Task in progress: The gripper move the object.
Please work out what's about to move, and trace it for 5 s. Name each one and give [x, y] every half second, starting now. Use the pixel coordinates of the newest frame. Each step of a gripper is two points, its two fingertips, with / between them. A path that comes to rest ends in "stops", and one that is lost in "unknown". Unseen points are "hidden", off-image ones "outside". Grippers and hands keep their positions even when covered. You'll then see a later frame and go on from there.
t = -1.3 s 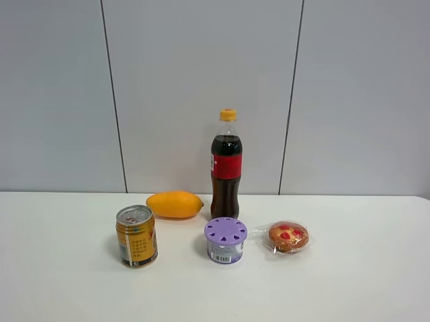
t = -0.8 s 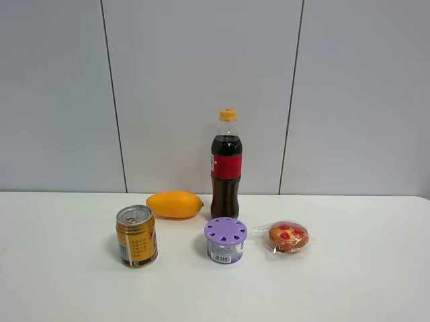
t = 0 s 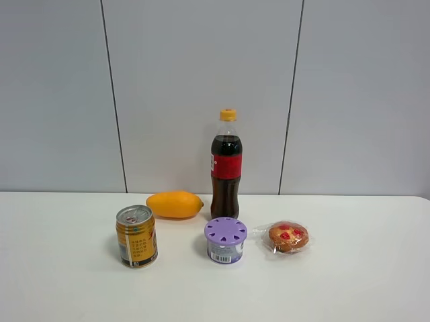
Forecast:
black robot gripper: outside outside outside [76, 129]/[116, 140] [97, 172]/[137, 186] [112, 198]/[151, 215] [119, 209]/[157, 227] [123, 221]/[159, 240] [124, 226]/[159, 246] [123, 230]/[155, 250] [125, 230]/[153, 249]

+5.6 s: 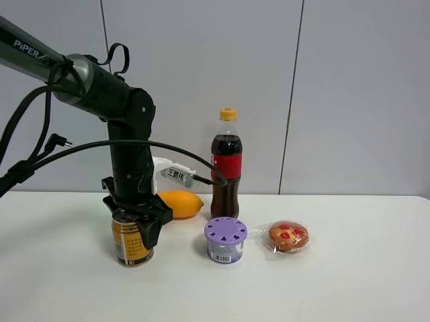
gold drink can: [132, 236] [122, 215] [132, 180] [164, 158] [207, 169] [250, 183] [294, 210] [310, 238] [302, 255] [296, 268] [296, 269]
black robot gripper: [123, 229]/[150, 249] [113, 207]/[141, 226] [122, 175]/[152, 192] [154, 156]/[186, 172] [197, 168]/[228, 186] [242, 183]/[270, 203] [286, 209]/[311, 233] [303, 235]/[324, 263] [296, 251]/[311, 280] [290, 263]/[303, 293] [292, 248]/[307, 280]

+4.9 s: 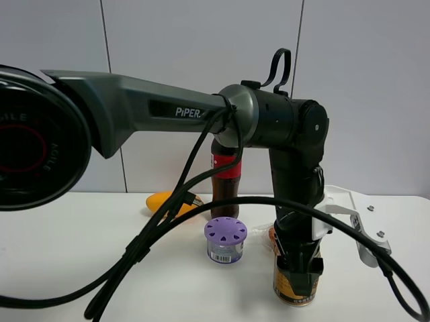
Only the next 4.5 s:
black robot gripper: [290, 262]/[303, 296] [299, 203]/[321, 232] [308, 149]/[337, 172] outside [10, 1]/[65, 17] outside outside outside outside outside

